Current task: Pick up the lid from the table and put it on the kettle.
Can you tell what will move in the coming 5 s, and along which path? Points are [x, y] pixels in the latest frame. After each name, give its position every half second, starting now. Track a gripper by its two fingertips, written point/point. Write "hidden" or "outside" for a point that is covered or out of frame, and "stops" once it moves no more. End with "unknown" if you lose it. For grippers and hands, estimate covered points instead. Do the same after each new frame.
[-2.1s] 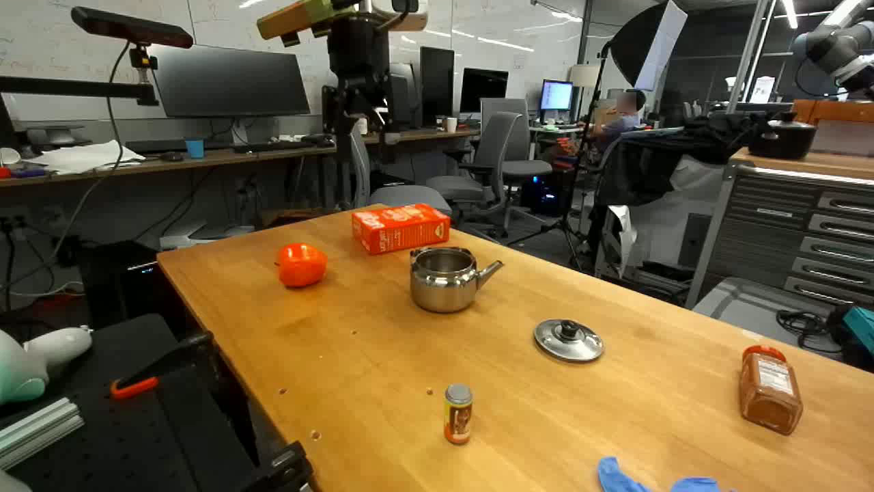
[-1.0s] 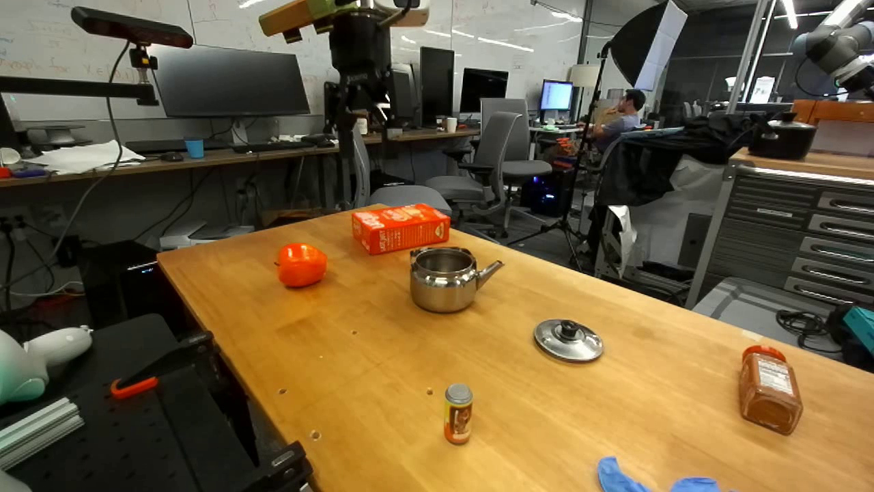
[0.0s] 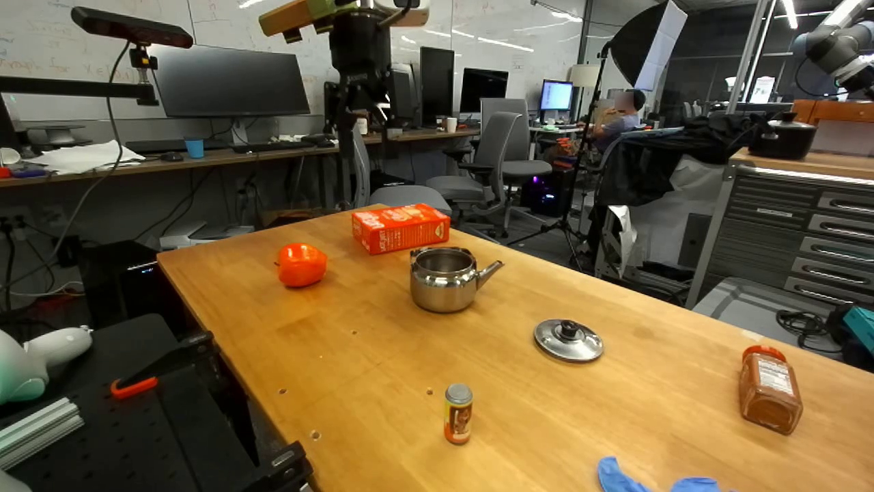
gripper: [391, 159]/[350, 158] [407, 157]/[367, 155] [445, 161]/[406, 157] [494, 177]/[453, 169] [537, 213]/[496, 199] [563, 256]/[524, 235] [582, 273]/[544, 250] [585, 297]/[549, 269] [590, 316]/[554, 285] stops

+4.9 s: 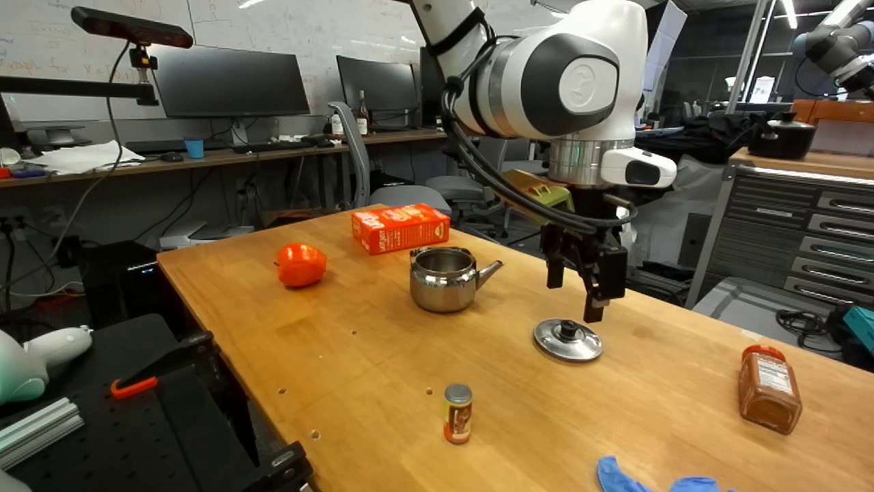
metal lid with black knob: [568, 339] [568, 339] [568, 339] [568, 339] [568, 339] [571, 342] [578, 348] [582, 348] [579, 342] [562, 318] [545, 295]
gripper: [591, 321]/[555, 290] [590, 318]/[553, 287] [589, 320]/[552, 289] [581, 324]/[549, 293] [581, 341]/[554, 309] [582, 350]/[560, 322] [581, 344]/[573, 333] [584, 344]/[576, 333] [582, 337]/[574, 326] [571, 307]/[563, 298] [551, 282]/[542, 275]

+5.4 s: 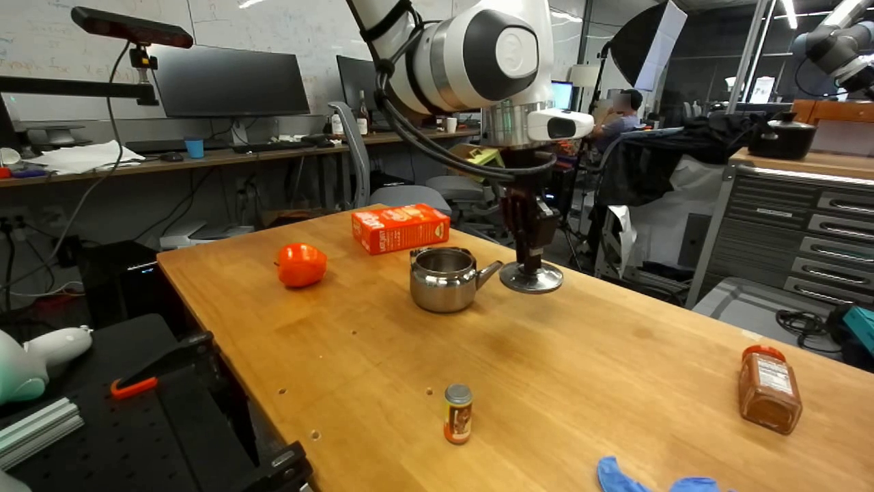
metal lid with black knob: [531, 276] [520, 259] [498, 252] [474, 248] [454, 255] [446, 258] [440, 258] [431, 258] [427, 258] stops
stainless steel kettle: [447, 279] [447, 279] [447, 279] [447, 279] [447, 279] [444, 280] [439, 280] [432, 280] [429, 279] stops
gripper: [534, 269]/[525, 263] [522, 252]/[512, 247] [503, 244]/[493, 240] [478, 238]/[468, 236] [460, 245]/[449, 242] [451, 250]/[439, 248] [448, 250]/[436, 248] [435, 249]/[423, 247] [431, 248]/[419, 246] [426, 247]/[414, 244] [424, 252]/[412, 250]

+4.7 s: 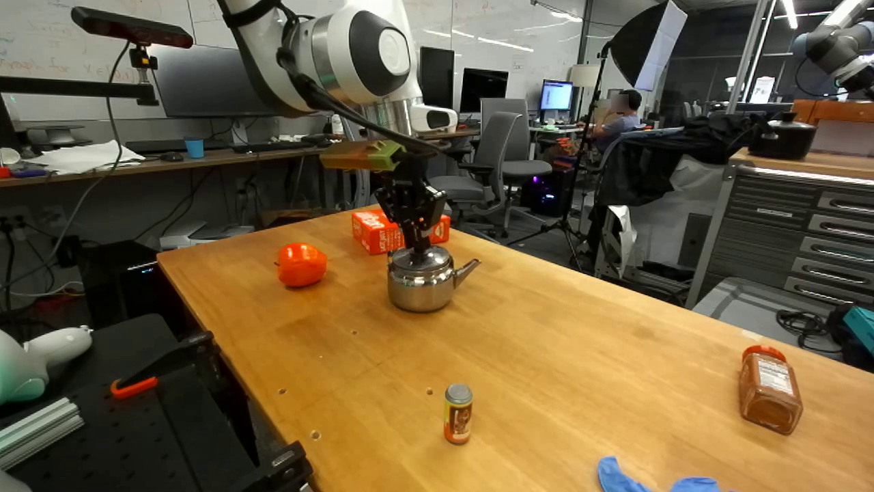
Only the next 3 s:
gripper: [424, 248]/[412, 246] [425, 254]/[413, 252] [430, 260]/[418, 256] [445, 256]/[413, 244] [446, 237]/[408, 225] [439, 221]/[398, 210] [432, 212]/[386, 203]

